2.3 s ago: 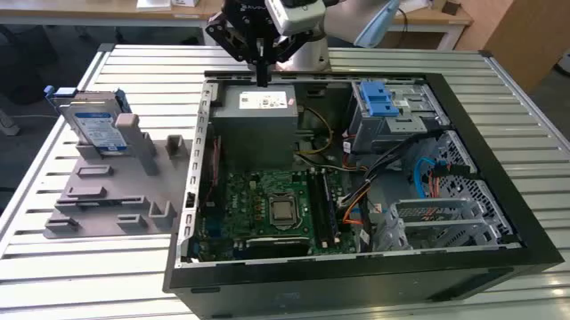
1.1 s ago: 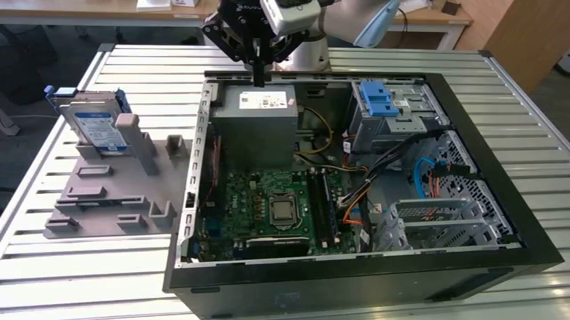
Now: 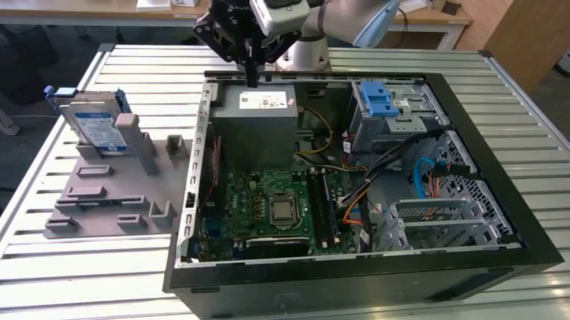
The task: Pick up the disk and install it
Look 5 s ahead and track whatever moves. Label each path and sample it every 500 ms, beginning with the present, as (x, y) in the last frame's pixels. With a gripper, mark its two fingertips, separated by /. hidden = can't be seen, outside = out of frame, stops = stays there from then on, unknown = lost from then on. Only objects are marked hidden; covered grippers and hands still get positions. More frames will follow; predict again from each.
gripper: (254, 86)/(254, 86) (251, 86)/(251, 86) (249, 86)/(248, 86) (245, 86)/(245, 86) (242, 86)/(242, 86) (238, 86)/(238, 86) (234, 86)/(234, 86) (231, 86)/(231, 86) (228, 86)/(227, 86) (223, 86)/(223, 86) (220, 86)/(220, 86)

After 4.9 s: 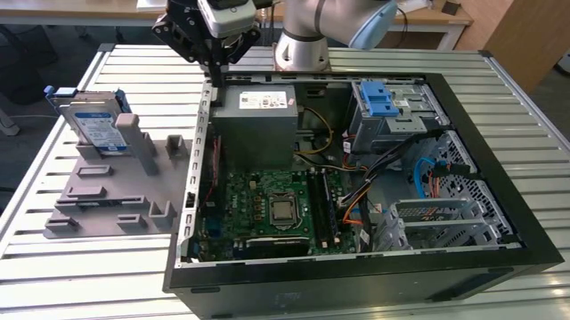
gripper: (221, 86)/(221, 86) (218, 86)/(218, 86) (216, 86)/(215, 86) (213, 86)/(213, 86) (210, 86)/(209, 86) (206, 86)/(206, 86) (203, 86)/(202, 86) (199, 86)/(199, 86) (196, 86)/(196, 86) (193, 86)/(192, 86) (189, 86)/(189, 86)

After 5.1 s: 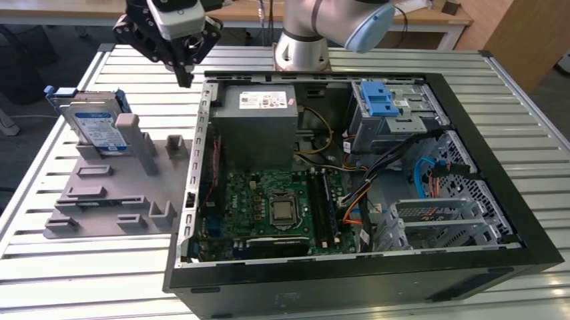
gripper: (188, 86)/(188, 86) (185, 85)/(185, 85) (181, 86)/(180, 86) (175, 86)/(175, 86) (170, 84)/(169, 84) (167, 81)/(167, 81) (163, 78)/(163, 78) (160, 77)/(159, 77) (156, 75)/(156, 75) (153, 73)/(153, 73) (150, 72)/(149, 72)

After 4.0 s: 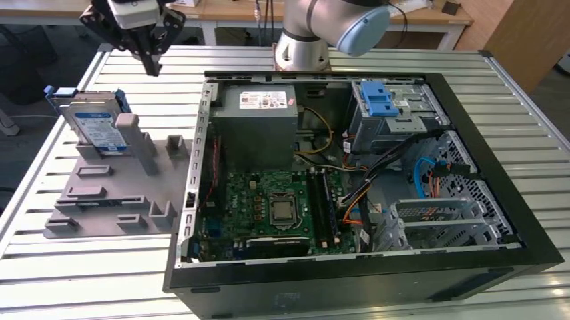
gripper: (156, 75)/(156, 75) (153, 73)/(153, 73) (150, 72)/(149, 72) (146, 71)/(145, 71) (141, 71)/(141, 71) (137, 70)/(136, 70) (131, 70)/(131, 70) (125, 70)/(125, 70) (119, 70)/(119, 70) (112, 71)/(111, 71) (107, 72)/(107, 71)

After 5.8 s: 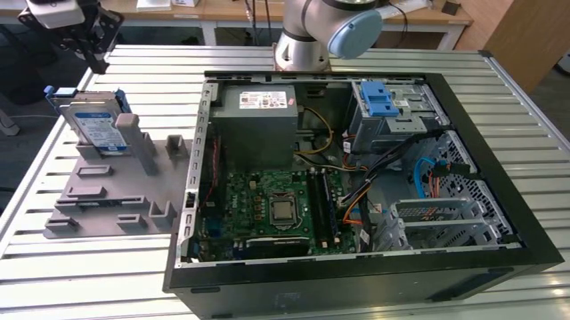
gripper: (103, 73)/(103, 73) (100, 75)/(100, 75) (97, 76)/(97, 76) (94, 78)/(93, 78) (91, 81)/(90, 81) (89, 84)/(88, 84) (83, 86)/(82, 86) (79, 87)/(78, 87) (77, 88)/(76, 88) (74, 88)/(73, 88) (70, 88)/(69, 88)

